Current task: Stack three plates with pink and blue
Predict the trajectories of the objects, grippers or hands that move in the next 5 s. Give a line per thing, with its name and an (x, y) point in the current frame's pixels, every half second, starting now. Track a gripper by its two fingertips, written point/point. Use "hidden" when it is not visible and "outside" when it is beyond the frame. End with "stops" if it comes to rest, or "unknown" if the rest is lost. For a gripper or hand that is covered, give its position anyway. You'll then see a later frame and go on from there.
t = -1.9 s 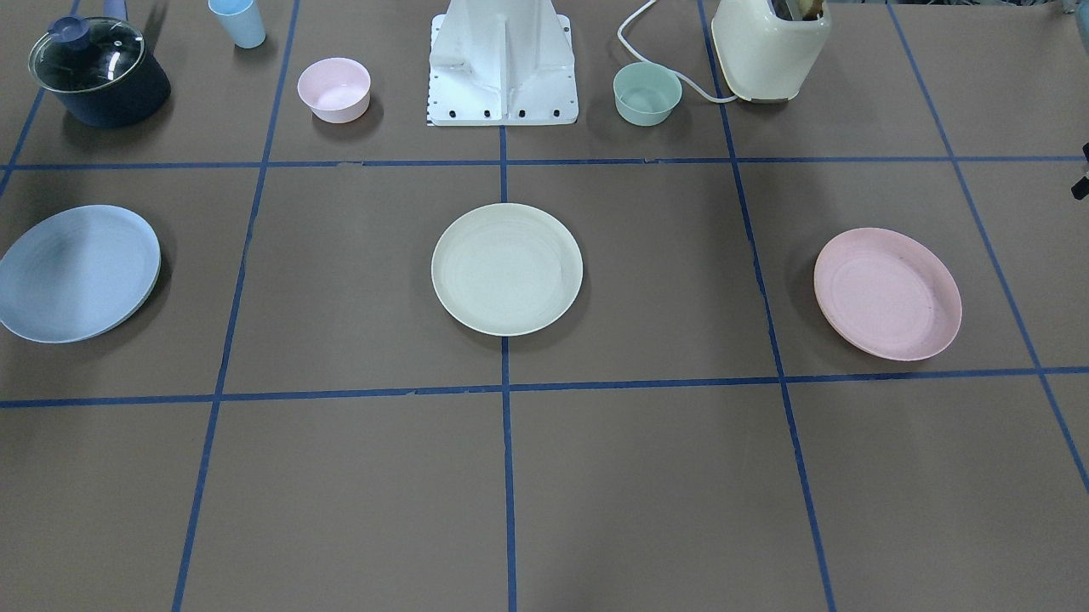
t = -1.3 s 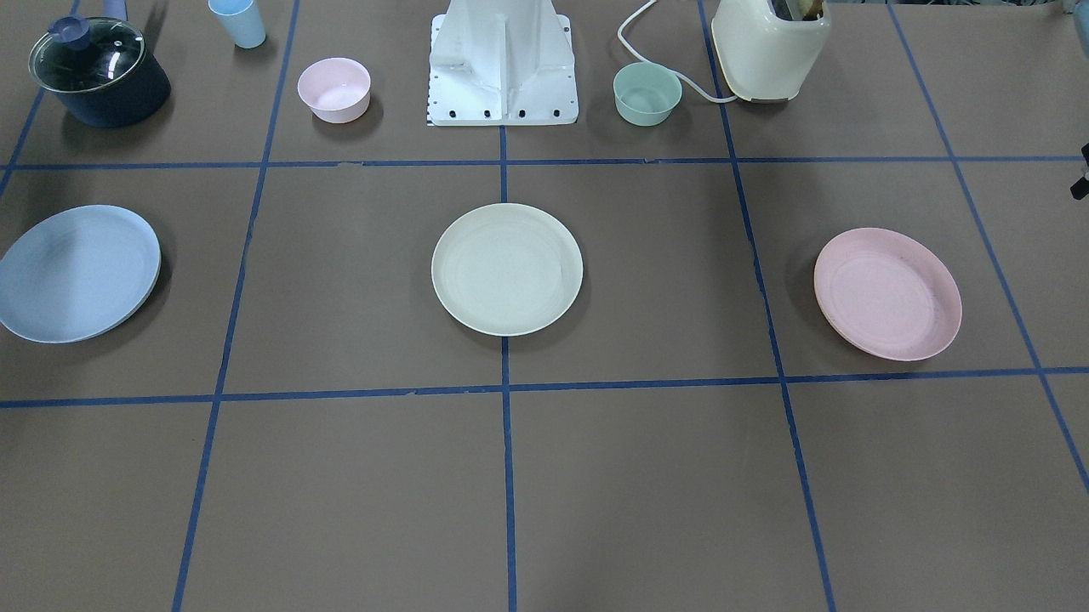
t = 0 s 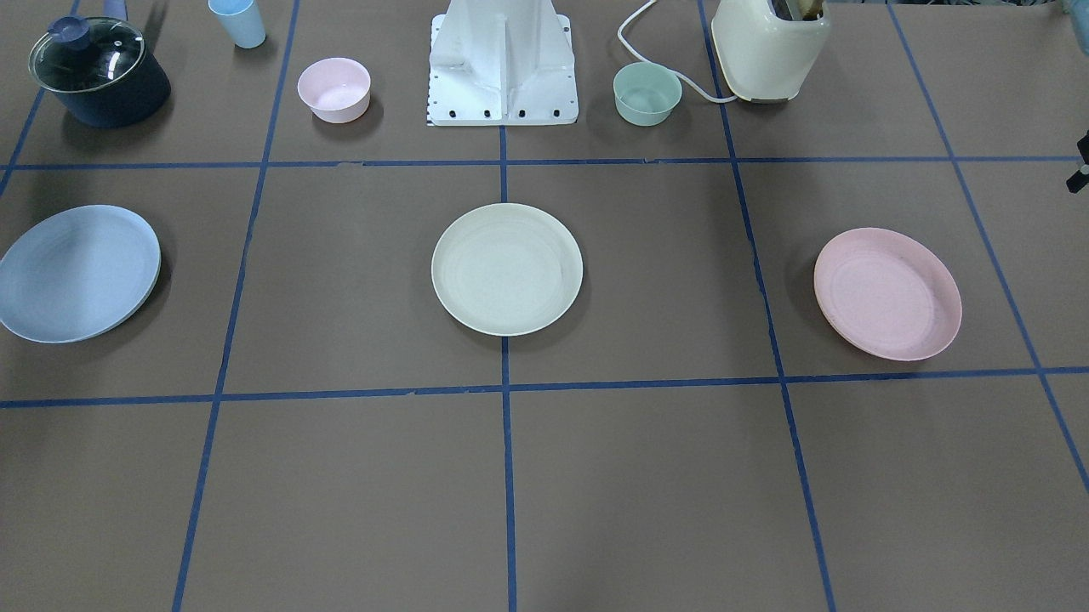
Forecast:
pink plate: (887, 292) (887, 292) (887, 292) (887, 292) (887, 292) (861, 291) (716, 271) (568, 250) (532, 239) (510, 239) (508, 253)
robot's left gripper: outside/(1071, 191) outside/(1057, 217) (1075, 271)/(1017, 255) (981, 290)/(931, 278) (962, 290)/(925, 282) (928, 295)/(922, 293) (812, 299)/(810, 299) (637, 247)/(635, 247) (596, 233)/(593, 232) (581, 239)/(577, 238) (606, 257)/(567, 249)

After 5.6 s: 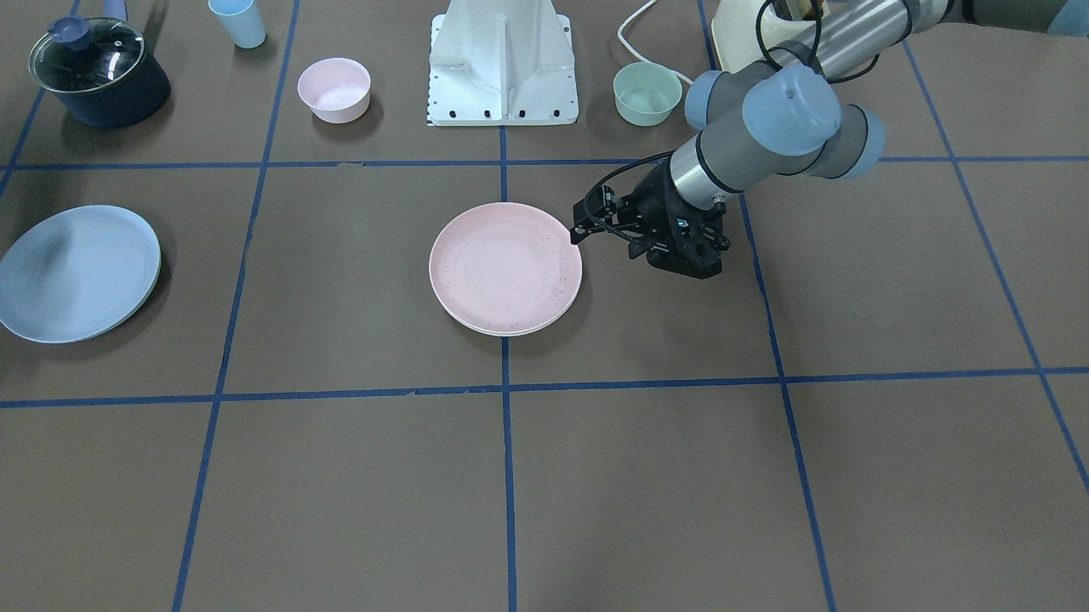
blue plate: (77, 274) (83, 278) (90, 283) (149, 273) (256, 256) (429, 234) (503, 230) (502, 241) (503, 256) (504, 265) (504, 265)
robot's left gripper: (626, 252)/(573, 238) (634, 250)/(580, 236) (639, 250)/(585, 236) (671, 249)/(617, 232) (770, 270)/(715, 245) (808, 277)/(753, 252) (813, 276)/(758, 252) (815, 276)/(760, 253) (825, 275)/(769, 253) (940, 280)/(880, 255) outside/(1043, 249)
robot's right gripper: outside (24, 289)/outside (18, 301)/(8, 304) (42, 287)/(39, 289) (194, 258)/(192, 258) (398, 224)/(396, 225) (431, 220)/(429, 220) (428, 236)/(425, 237) (424, 257)/(385, 257) (216, 305)/(156, 307) outside

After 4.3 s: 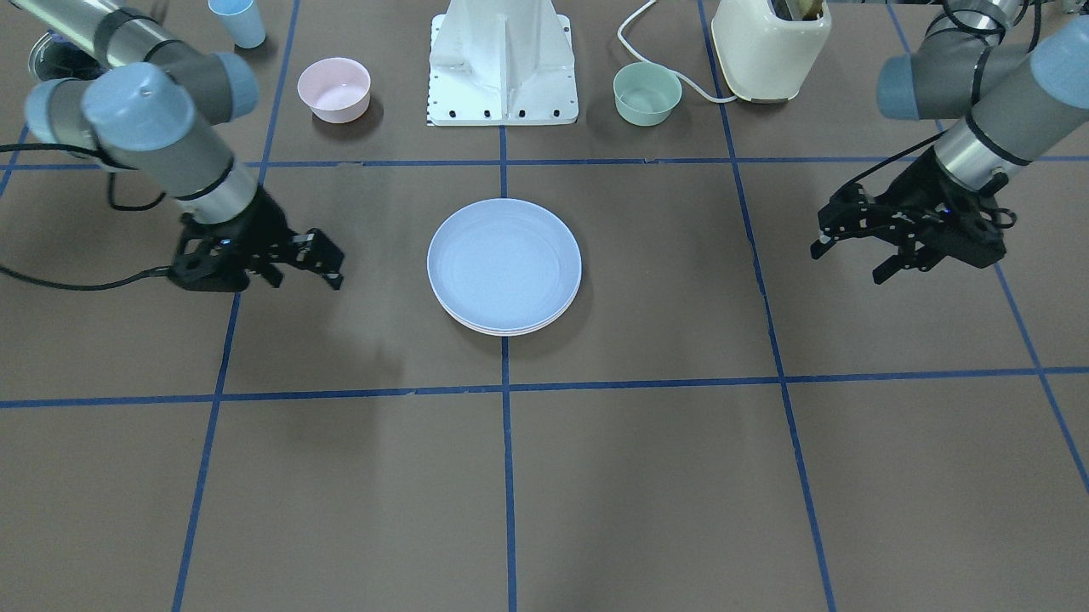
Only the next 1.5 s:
robot's left gripper: (874, 279)/(817, 256) (1051, 276)/(982, 251) outside outside
robot's right gripper: (331, 285)/(276, 284) (40, 310)/outside outside outside

